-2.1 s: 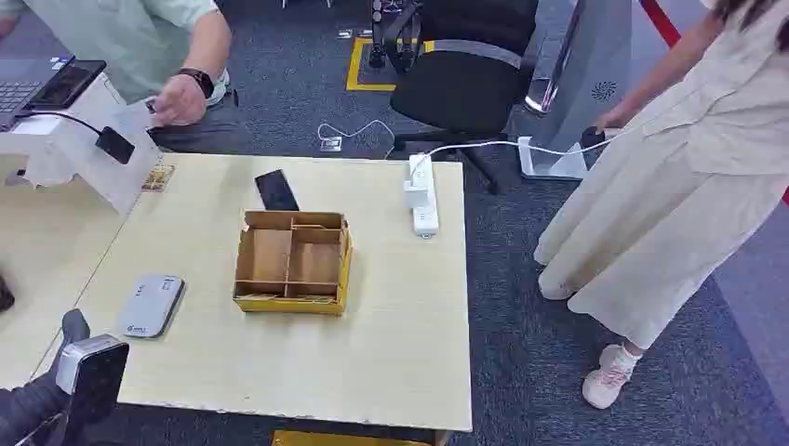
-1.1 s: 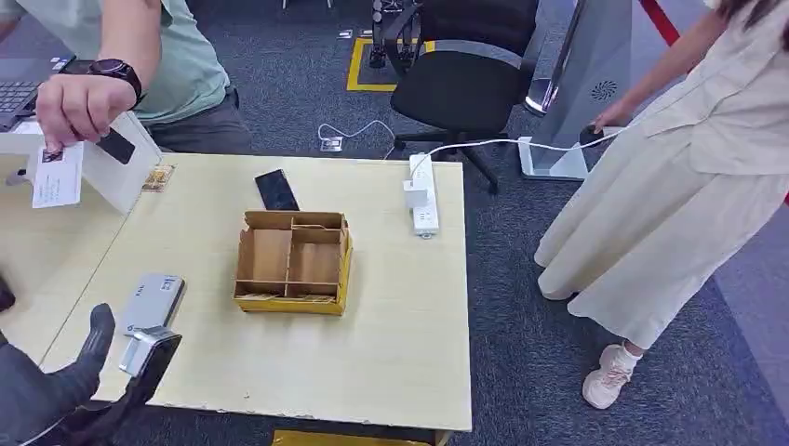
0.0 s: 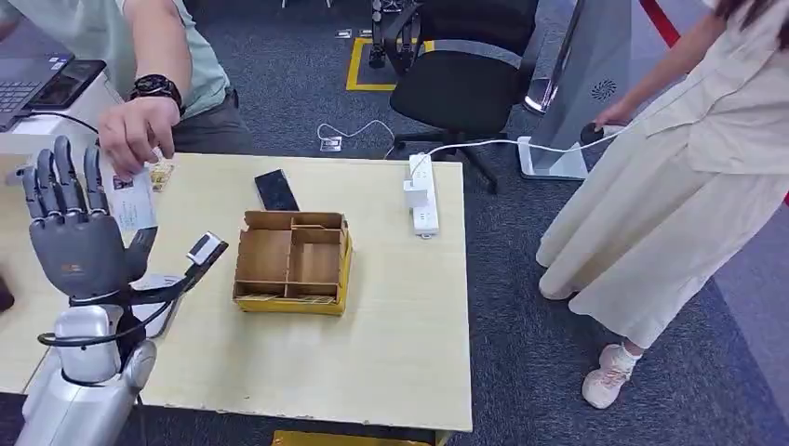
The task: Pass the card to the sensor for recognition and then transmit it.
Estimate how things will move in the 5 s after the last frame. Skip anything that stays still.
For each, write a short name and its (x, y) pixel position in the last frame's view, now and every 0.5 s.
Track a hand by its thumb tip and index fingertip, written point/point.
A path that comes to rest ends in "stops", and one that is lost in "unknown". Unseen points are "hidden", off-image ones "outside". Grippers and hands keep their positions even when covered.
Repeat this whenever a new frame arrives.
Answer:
white ID card: (131, 200) (135, 202) (142, 207) (154, 220) (166, 233) (180, 245) (197, 253) (194, 263) (194, 297) (194, 317) (188, 311)
robot hand: (150, 228)/(92, 148) (150, 221)/(114, 181) (152, 217)/(134, 208) (159, 224)/(145, 215) (166, 232)/(155, 222) (174, 239)/(167, 229) (184, 245)/(177, 236) (181, 256)/(172, 245) (178, 289)/(169, 278) (176, 309)/(168, 297) (172, 304)/(164, 292)
seated person's hand with watch: (128, 166)/(123, 180) (135, 169)/(129, 183) (143, 167)/(138, 180) (155, 143)/(154, 155) (168, 119)/(170, 131) (177, 100)/(182, 111) stops

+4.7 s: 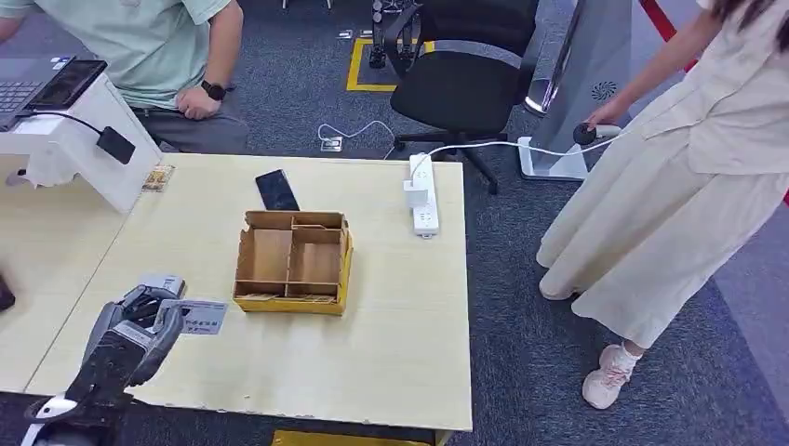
white ID card: (194, 317) (185, 307) (150, 302) (107, 312) (96, 339) (105, 358) (111, 346) (147, 304) (156, 288) (133, 298) (123, 303)
robot hand: (176, 309)/(169, 297) (169, 301)/(162, 288) (138, 296)/(128, 286) (95, 306)/(84, 300) (84, 333)/(71, 328) (92, 351)/(79, 347) (99, 338)/(86, 335) (140, 299)/(126, 292) (151, 283)/(137, 276) (128, 291)/(114, 286) (117, 294)/(103, 290)

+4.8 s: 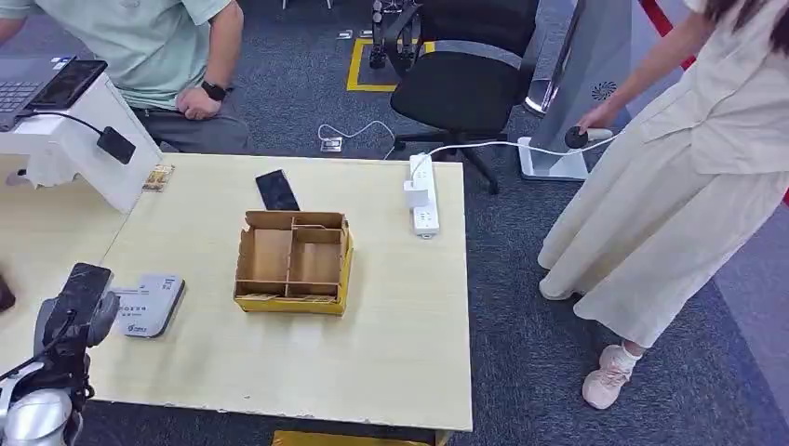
white ID card: (120, 304) (129, 300) (139, 296) (151, 284) (147, 282) (137, 289) (145, 300) (152, 295) (155, 288) (138, 299) (119, 322)
robot hand: (113, 296)/(100, 292) (122, 291)/(109, 288) (131, 287)/(118, 284) (145, 275)/(132, 271) (142, 273)/(128, 269) (133, 279)/(119, 275) (142, 289)/(127, 286) (149, 285)/(135, 282) (152, 278)/(138, 276) (135, 291)/(121, 287) (114, 314)/(101, 309)
seated person's hand with watch: (176, 100)/(182, 113) (166, 92)/(171, 105) (155, 85)/(159, 97) (102, 34)/(104, 57) (74, 32)/(77, 66) (86, 40)/(90, 79) (156, 88)/(156, 110) (186, 123)/(184, 136) stops
standing person's right hand (as seen): outside outside outside outside outside outside (780, 223)/(771, 257) (758, 211)/(747, 246) outside outside outside

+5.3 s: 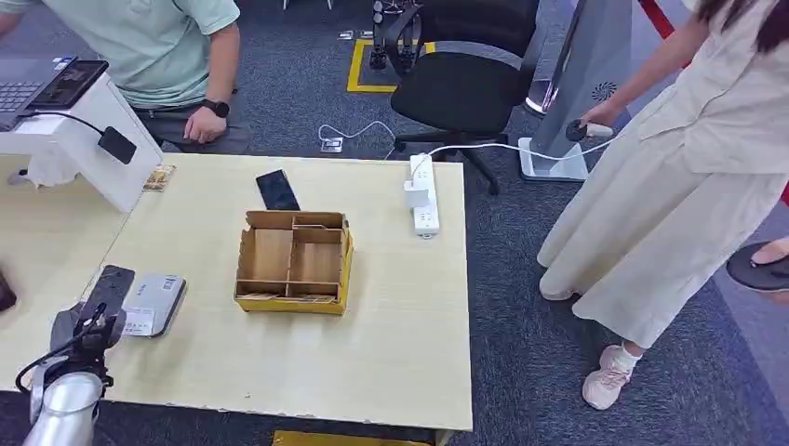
white ID card: (127, 322) (144, 317) (148, 292) (150, 238) (193, 195) (207, 170) (208, 156) (207, 159) hidden hidden (133, 237)
robot hand: (122, 313)/(108, 308) (139, 307)/(125, 303) (142, 282)/(128, 279) (142, 229)/(128, 226) (185, 188)/(171, 179) (200, 163)/(184, 153) (202, 152)/(185, 143) (210, 154)/(150, 134) (178, 169)/(96, 136) (156, 204)/(77, 160) (142, 241)/(66, 174)
seated person's hand with watch: (189, 124)/(186, 137) (189, 124)/(186, 138) (171, 118)/(173, 129) (147, 116)/(153, 123) (198, 148)/(214, 158) (212, 160)/(221, 176) (216, 147)/(224, 161) (212, 149)/(221, 165) (163, 206)/(164, 224) (139, 250)/(141, 275) (136, 268)/(139, 297)
standing person's right hand (as seen): (753, 259)/(764, 293) outside outside outside (656, 34)/(637, 79) (642, 31)/(626, 74) (641, 22)/(623, 69) (738, 47)/(710, 102) outside outside outside

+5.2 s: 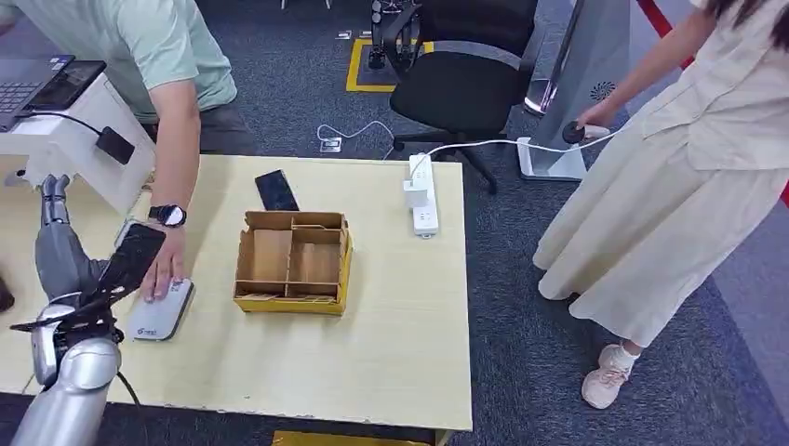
white ID card: (133, 237) (171, 177) (191, 156) (188, 167) stops
robot hand: (138, 256)/(64, 176) (165, 294)/(106, 210) (202, 312)/(161, 235) (236, 311)/(210, 241) (263, 304)/(253, 237) (268, 300)/(267, 235) (268, 295)/(275, 233) (255, 314)/(266, 251) (241, 343)/(258, 279) (241, 347)/(263, 287) (249, 337)/(273, 282)
seated person's hand with watch: (141, 269)/(144, 298) (173, 168)/(182, 176) (193, 146)/(202, 155) (153, 115)/(157, 134) (90, 49)/(85, 81) (80, 35)/(71, 72) (82, 35)/(73, 75) (93, 39)/(83, 75) (100, 44)/(90, 76) stops
standing person's right hand (as seen): outside outside (780, 107)/(784, 123) (748, 99)/(743, 114) (693, 84)/(676, 99) (688, 84)/(667, 101) (695, 88)/(673, 107) (735, 96)/(715, 115) (755, 98)/(735, 114) (732, 95)/(711, 111) (711, 96)/(692, 113)

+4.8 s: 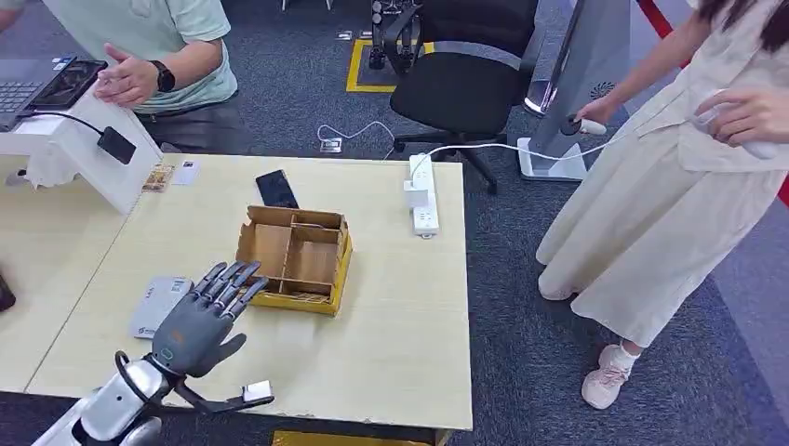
robot hand: (243, 336)/(266, 281) (258, 339)/(282, 284) (276, 348)/(299, 289) (280, 340)/(305, 284) (289, 344)/(313, 287) (297, 347)/(322, 290) (295, 328)/(327, 277) (287, 322)/(325, 272) (290, 320)/(315, 287) (289, 320)/(308, 301) (285, 322)/(307, 312)
seated person's hand with watch: (106, 47)/(99, 75) (93, 39)/(82, 71) (87, 34)/(83, 72) (85, 35)/(88, 70) (86, 35)/(83, 69) (88, 36)/(79, 68) (86, 34)/(79, 74) (85, 34)/(85, 73) (86, 35)/(88, 70) (85, 35)/(86, 69) (84, 34)/(76, 70)
standing person's right hand (as seen): (716, 96)/(697, 113) (704, 97)/(684, 112) (692, 93)/(672, 107) (686, 86)/(666, 98) (684, 79)/(664, 92) (682, 73)/(662, 85) (677, 65)/(658, 79) (682, 63)/(663, 78) (684, 64)/(666, 81) (688, 61)/(671, 78) (694, 53)/(678, 67)

